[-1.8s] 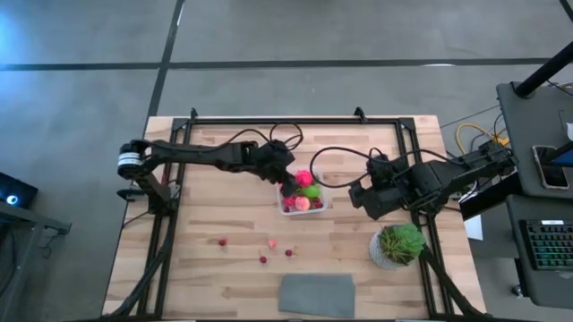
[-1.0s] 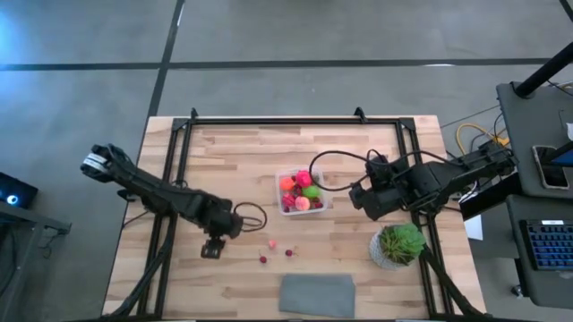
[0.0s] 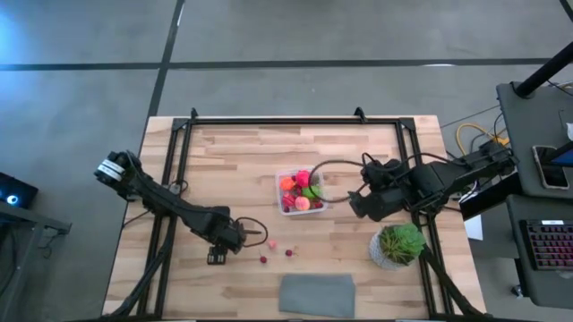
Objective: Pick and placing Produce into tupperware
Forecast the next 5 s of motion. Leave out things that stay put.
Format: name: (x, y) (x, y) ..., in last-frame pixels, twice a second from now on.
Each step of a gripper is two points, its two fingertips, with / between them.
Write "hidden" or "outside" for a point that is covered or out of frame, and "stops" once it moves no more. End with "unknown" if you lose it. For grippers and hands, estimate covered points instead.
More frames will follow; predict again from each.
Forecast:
robot's left gripper: (226, 234)/(225, 248) (225, 234)/(225, 247) (224, 239)/(223, 245) (232, 237)/(232, 241) (279, 197)/(279, 201) (288, 193)/(289, 202) (260, 216)/(257, 233) (257, 238)/(251, 255) (271, 257)/(268, 274) (267, 255)/(266, 268) (266, 256)/(265, 268)
robot's right gripper: (350, 190)/(368, 174) (350, 191)/(366, 174) (351, 191)/(367, 174) (352, 189)/(369, 173) (356, 186)/(372, 171) (356, 188)/(372, 173) (356, 189)/(371, 172) (358, 179)/(376, 164) (377, 172)/(393, 157) (376, 201)/(377, 179) (374, 214)/(374, 193)

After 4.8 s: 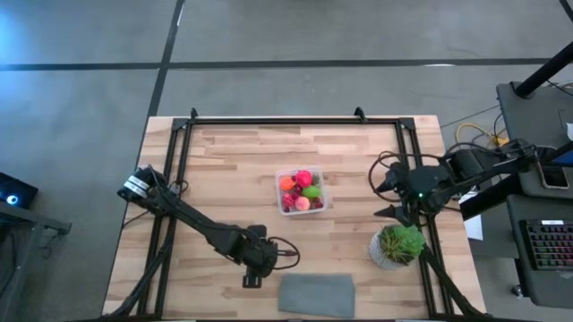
robot's left gripper: (266, 255)/(265, 268) (265, 256)/(264, 268) (265, 257)/(264, 265) (265, 258)/(265, 262) (268, 239)/(267, 243) (292, 189)/(293, 193) (281, 204)/(284, 218) (274, 233)/(274, 249) (276, 237)/(276, 252) (274, 238)/(273, 252) (274, 242)/(274, 247)

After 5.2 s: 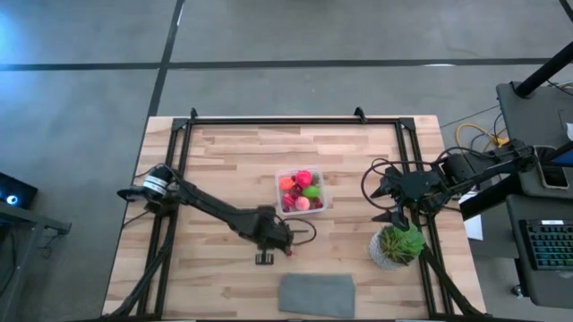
robot's left gripper: (273, 236)/(273, 240) (295, 180)/(296, 186) (295, 199)/(296, 215) (274, 233)/(276, 246) (253, 226)/(259, 239) (227, 211)/(232, 222) stops
robot's right gripper: (373, 219)/(372, 197) (372, 219)/(372, 197) (373, 218)/(373, 198) (363, 217)/(362, 196) (337, 213)/(342, 194) (308, 235)/(314, 214) (300, 252)/(301, 232) (289, 259)/(290, 240) (291, 260)/(293, 245) (291, 256)/(293, 246) (287, 253)/(289, 246)

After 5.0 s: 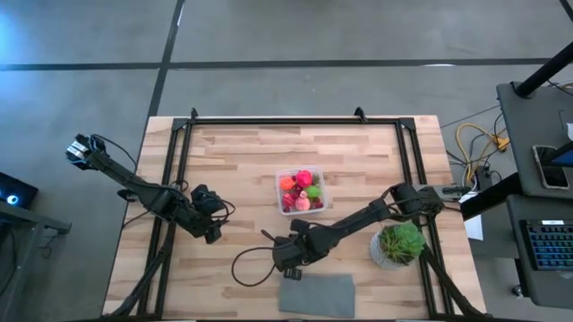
robot's left gripper: (225, 209)/(229, 221) (225, 209)/(228, 221) (226, 210)/(230, 221) (229, 211)/(233, 222) (232, 211)/(234, 224) (233, 215)/(232, 226) (220, 197)/(216, 208) (210, 184)/(206, 197) (219, 190)/(218, 201) (224, 195)/(222, 205) (225, 194)/(224, 205)
robot's right gripper: (287, 253)/(289, 246) (287, 249)/(288, 246) (296, 196)/(300, 192) (292, 197)/(302, 186) (295, 187)/(307, 175) (318, 208)/(325, 194) (359, 187)/(359, 173) (380, 181)/(377, 168) (373, 192)/(369, 177) (368, 194)/(365, 179) (364, 197)/(362, 183)

